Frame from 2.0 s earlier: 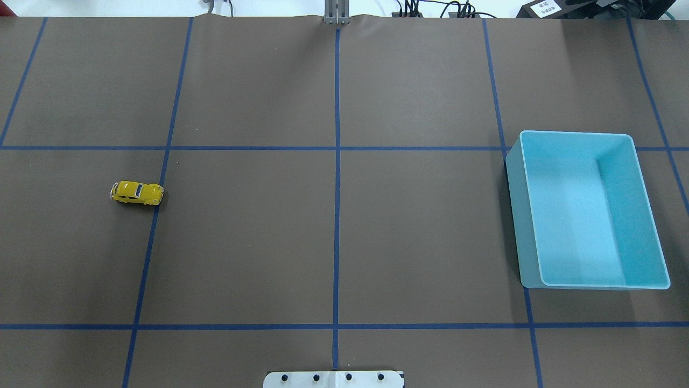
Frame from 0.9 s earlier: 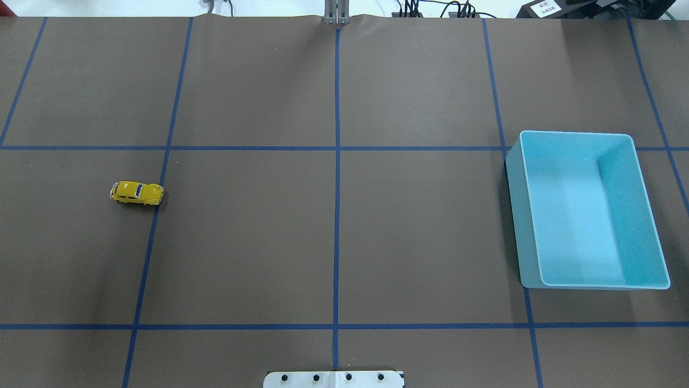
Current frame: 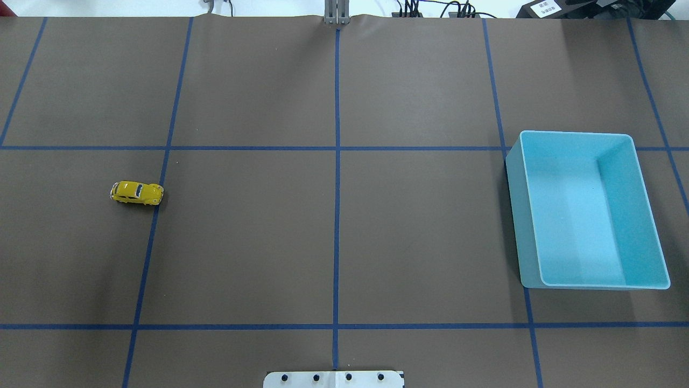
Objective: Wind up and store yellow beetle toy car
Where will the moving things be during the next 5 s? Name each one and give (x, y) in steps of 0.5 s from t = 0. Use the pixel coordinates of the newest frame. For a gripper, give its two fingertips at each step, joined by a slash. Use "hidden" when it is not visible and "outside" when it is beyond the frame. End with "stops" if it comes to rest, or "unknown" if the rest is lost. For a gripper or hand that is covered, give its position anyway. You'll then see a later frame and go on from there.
robot's left gripper: outside outside (1, 137)/(31, 161) (114, 142)/(135, 174) (147, 170)/(157, 209) (144, 156)/(132, 194) (151, 164)/(137, 200) (158, 168)/(145, 203) (154, 172)/(144, 209) (150, 177)/(141, 211) (156, 183)/(149, 208)

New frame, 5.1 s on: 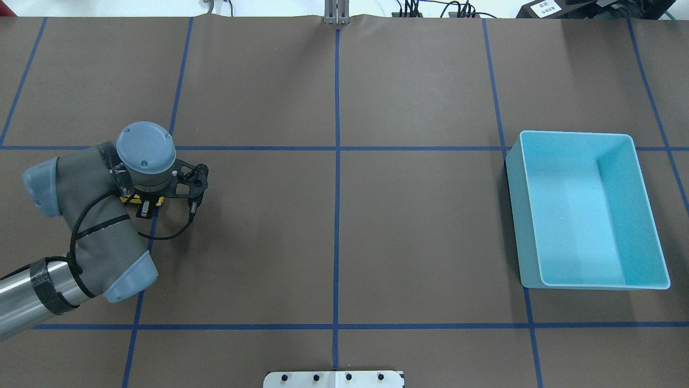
yellow beetle toy car: (140, 194) (146, 191) (153, 187) (170, 190) (205, 205) (212, 208) (218, 209) (222, 207) (220, 207) (211, 208) (198, 209)
robot's left gripper: (158, 186)/(152, 207) (167, 189)/(162, 209) (172, 179)/(167, 199) (182, 174)/(181, 196) (220, 192)/(219, 214) (230, 198)/(228, 219) (232, 198)/(230, 219) (237, 196)/(235, 217) (235, 195)/(233, 216) (228, 195)/(226, 215) (216, 196)/(213, 216)

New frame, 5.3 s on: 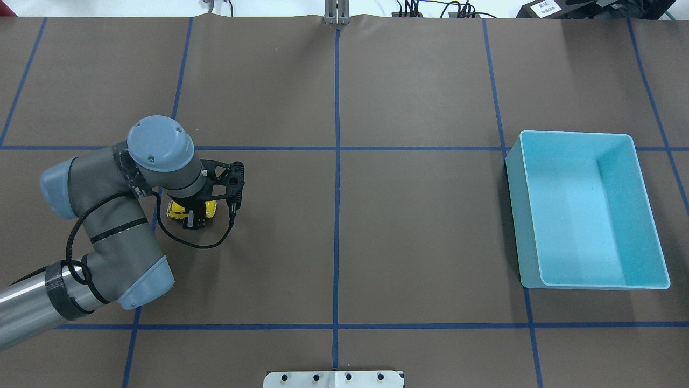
yellow beetle toy car: (192, 209) (181, 211) (169, 210) (158, 209) (149, 210) (141, 212) (133, 213) (125, 214) (118, 214) (117, 215) (177, 224)
robot's left gripper: (208, 198)/(205, 218) (197, 202)/(194, 222) (186, 200)/(182, 220) (175, 199)/(170, 220) (166, 202)/(162, 222) (159, 201)/(154, 221) (150, 204)/(144, 224) (144, 204)/(139, 225) (138, 206)/(132, 227) (132, 205)/(126, 226) (130, 193)/(120, 230)

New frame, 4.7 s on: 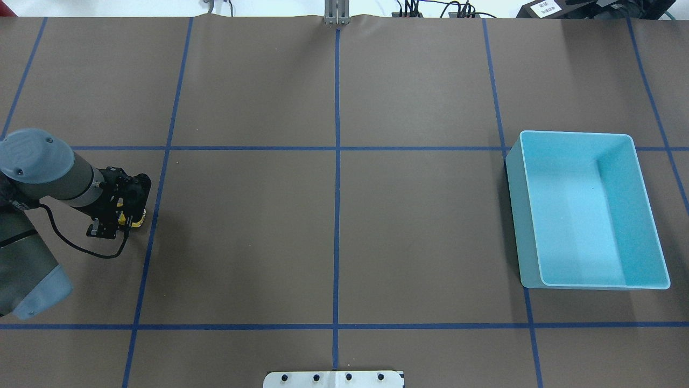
yellow beetle toy car: (118, 216) (252, 235) (473, 273) (482, 281) stops
robot's left gripper: (132, 202)/(124, 227) (128, 189)/(117, 227) (111, 170)/(104, 208) (77, 151)/(81, 189) (11, 127)/(42, 155) outside outside outside outside outside outside
robot's right gripper: outside outside outside outside outside (627, 97)/(673, 90) (530, 154)/(571, 137) (468, 235)/(496, 198) (478, 261)/(485, 217) (473, 285)/(474, 242) (481, 310)/(476, 265)

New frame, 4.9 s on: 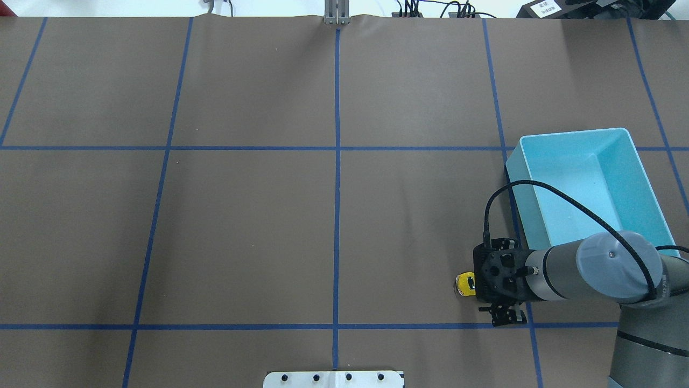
yellow beetle toy car: (482, 281) (482, 281) (482, 281) (482, 281) (482, 281) (481, 281) (476, 277) (511, 224) (553, 183) (607, 200) (607, 203)
robot's right gripper: (479, 304)/(476, 259) (490, 316)/(481, 272) (492, 313)/(483, 269) (496, 303)/(487, 260) (491, 303)/(482, 260) (484, 298)/(476, 264) (470, 288)/(466, 268) (466, 232)/(463, 210) (549, 192)/(543, 170) (610, 211)/(600, 190) (611, 215)/(601, 197)

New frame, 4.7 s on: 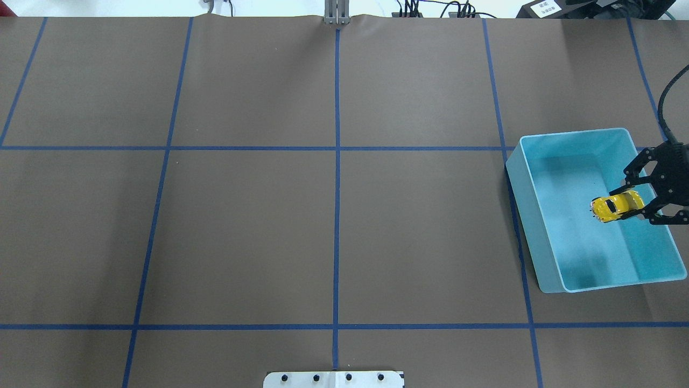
yellow beetle toy car: (617, 205) (599, 202) (582, 203) (574, 206) stops
robot's right gripper: (616, 215)/(606, 195) (602, 213)/(592, 195) (581, 209)/(572, 192) (583, 218)/(566, 186) (588, 194)/(580, 154) (642, 121)/(660, 92) outside outside outside outside outside

